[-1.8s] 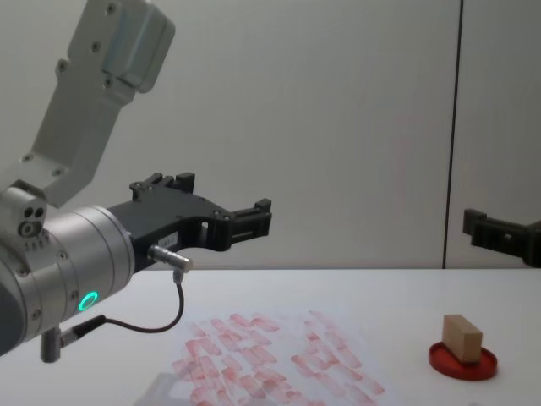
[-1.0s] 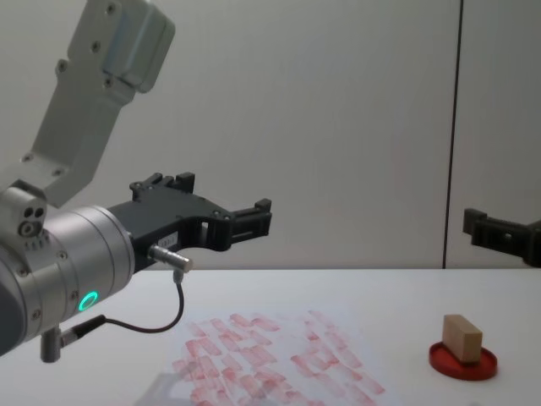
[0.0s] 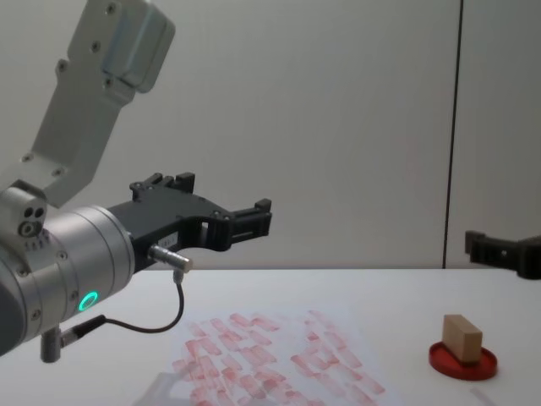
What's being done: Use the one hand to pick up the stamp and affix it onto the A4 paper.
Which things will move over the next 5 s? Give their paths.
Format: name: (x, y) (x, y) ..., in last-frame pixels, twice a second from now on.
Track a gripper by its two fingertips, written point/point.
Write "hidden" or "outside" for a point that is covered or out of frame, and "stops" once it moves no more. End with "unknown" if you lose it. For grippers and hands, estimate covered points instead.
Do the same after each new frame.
wooden block stamp: (462, 338) (462, 338) (462, 338) (462, 339) (462, 343) (453, 301) (433, 265) (395, 257) (364, 276) (349, 294) (337, 309)
right gripper: (471, 242)/(539, 239) (457, 276)/(521, 273) (444, 310)/(503, 306) (442, 329)/(484, 325) (447, 338)/(468, 333) (439, 296)/(460, 293) (420, 260)/(441, 257) (382, 251)/(402, 247) (349, 270)/(370, 265) (333, 286)/(354, 282) (321, 301)/(342, 296)

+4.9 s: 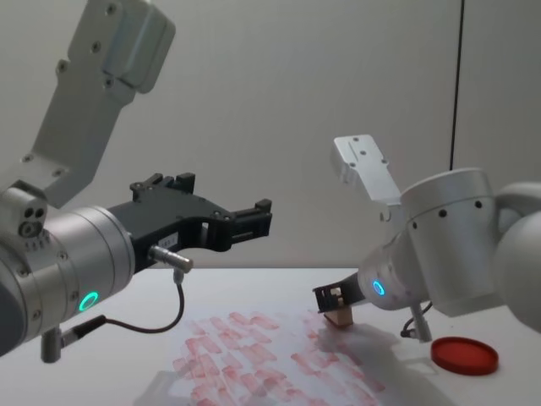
wooden block stamp: (337, 308) (338, 312) (339, 316) (341, 318) (345, 299) (366, 235) (407, 212) (457, 233) (474, 288) (473, 331) (471, 338)
right gripper: (320, 299)/(341, 295) (322, 305)/(343, 300) (324, 310)/(345, 306) (326, 315)/(348, 310) (332, 300)/(353, 295) (352, 236)/(373, 231) (394, 213)/(416, 209) (443, 233)/(466, 229) (460, 288)/(483, 284) (452, 329)/(485, 322) (433, 320)/(495, 313)

